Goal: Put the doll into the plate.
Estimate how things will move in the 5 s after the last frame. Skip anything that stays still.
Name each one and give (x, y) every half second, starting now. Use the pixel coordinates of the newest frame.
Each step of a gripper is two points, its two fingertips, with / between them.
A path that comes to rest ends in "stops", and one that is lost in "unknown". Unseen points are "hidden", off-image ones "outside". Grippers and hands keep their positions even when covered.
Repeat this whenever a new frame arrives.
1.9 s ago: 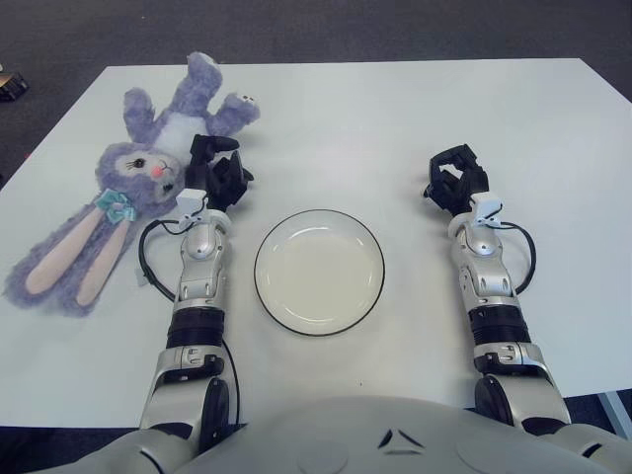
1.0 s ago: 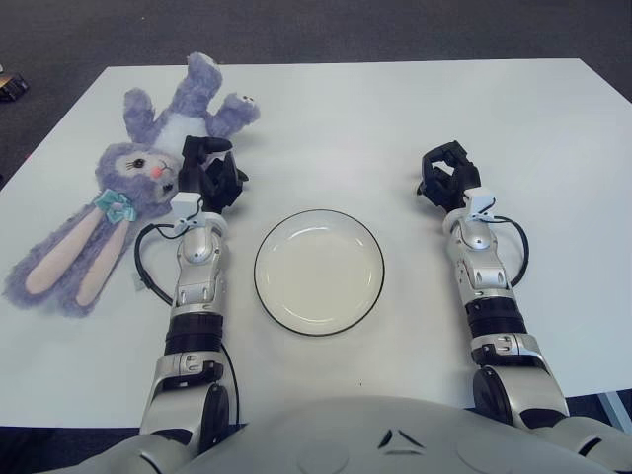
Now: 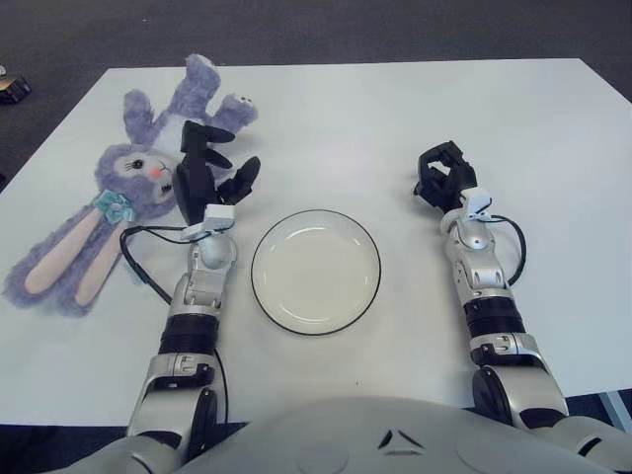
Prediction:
left gripper: (257, 158)/(235, 137) (262, 169)/(236, 143) (265, 178)/(235, 145) (261, 184)/(224, 138) (254, 192)/(205, 130) (242, 198)/(184, 135) (235, 199)/(171, 134) (225, 197)/(153, 133) (215, 195)/(135, 132) (208, 194)/(123, 133) (207, 190)/(125, 131)

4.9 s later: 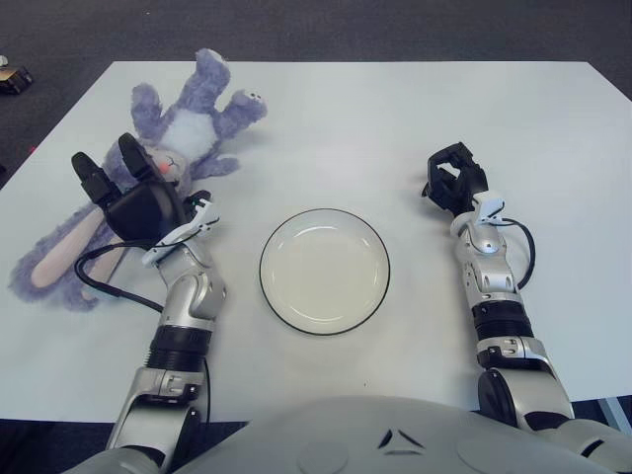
left gripper: (208, 193)/(125, 134) (203, 179)/(123, 116) (202, 173)/(124, 108) (201, 168)/(125, 101) (202, 170)/(134, 104) (200, 177)/(143, 115) (195, 186)/(144, 124) (192, 192)/(144, 129) (190, 195)/(145, 132) (193, 190)/(148, 134) (195, 184)/(152, 136)

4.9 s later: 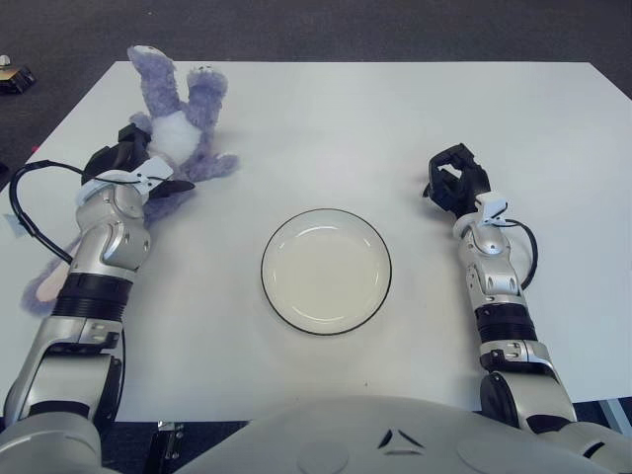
purple plush rabbit doll: (142, 173) (151, 172) (159, 171) (169, 170) (182, 169) (196, 167) (209, 166) (222, 165) (234, 165) (247, 164) (261, 160)
left gripper: (195, 186)/(150, 136) (198, 180)/(161, 137) (201, 174)/(172, 137) (206, 169)/(183, 138) (216, 169)/(197, 139) (227, 170)/(210, 140) (237, 170)/(223, 142) (248, 171)/(234, 145) (255, 172)/(242, 147) (264, 170)/(251, 146) (277, 163)/(266, 142)

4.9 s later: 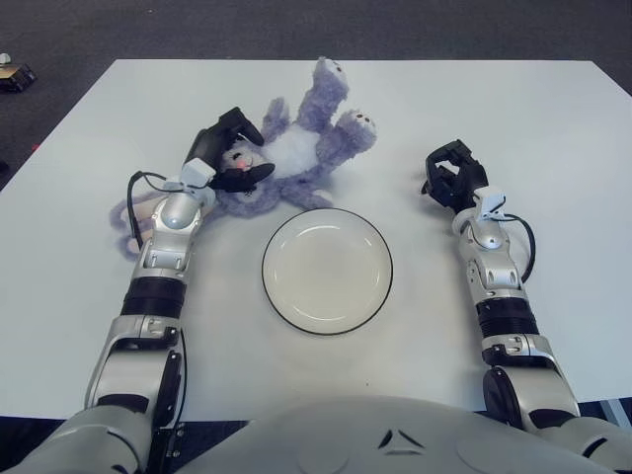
purple plush rabbit doll: (258, 162) (272, 153) (286, 144) (297, 140) (303, 140) (308, 141) (315, 142) (327, 145) (333, 149) (334, 152) (335, 154)
left gripper: (275, 166)/(263, 143) (288, 151)/(277, 135) (301, 136)/(292, 126) (312, 128)/(304, 122) (317, 128)/(311, 123) (320, 128)/(315, 123) (325, 131)/(321, 122) (336, 136)/(331, 125) (338, 140)/(334, 127) stops
right gripper: (428, 163)/(428, 156) (415, 156)/(420, 140) (403, 150)/(413, 123) (392, 147)/(404, 113) (379, 145)/(389, 109) (368, 141)/(375, 104) (366, 131)/(371, 96) (364, 107)/(366, 69) (365, 116)/(357, 67) (373, 122)/(360, 77) (380, 129)/(364, 88)

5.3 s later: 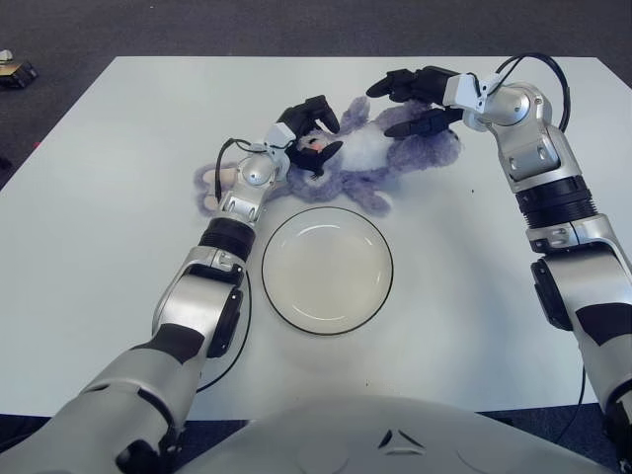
left gripper: (342, 143)/(337, 131) (342, 143)/(335, 129) (343, 142)/(334, 127) (344, 139)/(333, 124) (345, 137)/(334, 121) (347, 135)/(335, 118) (349, 132)/(337, 116) (346, 131)/(335, 116) (344, 130)/(334, 117) (330, 133)/(321, 119) (321, 162)/(320, 119)
right gripper: (384, 133)/(366, 94) (390, 152)/(370, 106) (396, 169)/(372, 117) (400, 179)/(372, 122) (399, 176)/(376, 121) (398, 173)/(379, 120) (397, 170)/(382, 119) (397, 171)/(385, 120) (398, 172)/(388, 121) (400, 171)/(391, 119) (405, 162)/(397, 112)

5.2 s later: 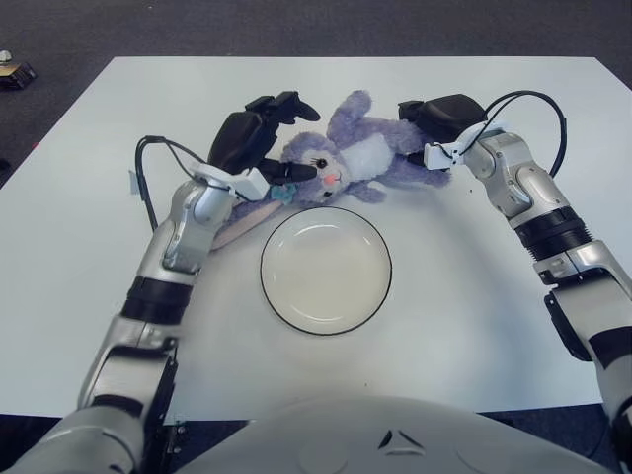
left gripper: (317, 173)/(319, 118) (305, 199)/(322, 134) (292, 226)/(325, 149) (295, 213)/(321, 136) (298, 200)/(317, 122) (307, 194)/(321, 110) (309, 190)/(323, 106) (313, 191)/(329, 108) (318, 195)/(336, 114) (319, 198)/(342, 120) (321, 199)/(345, 123)

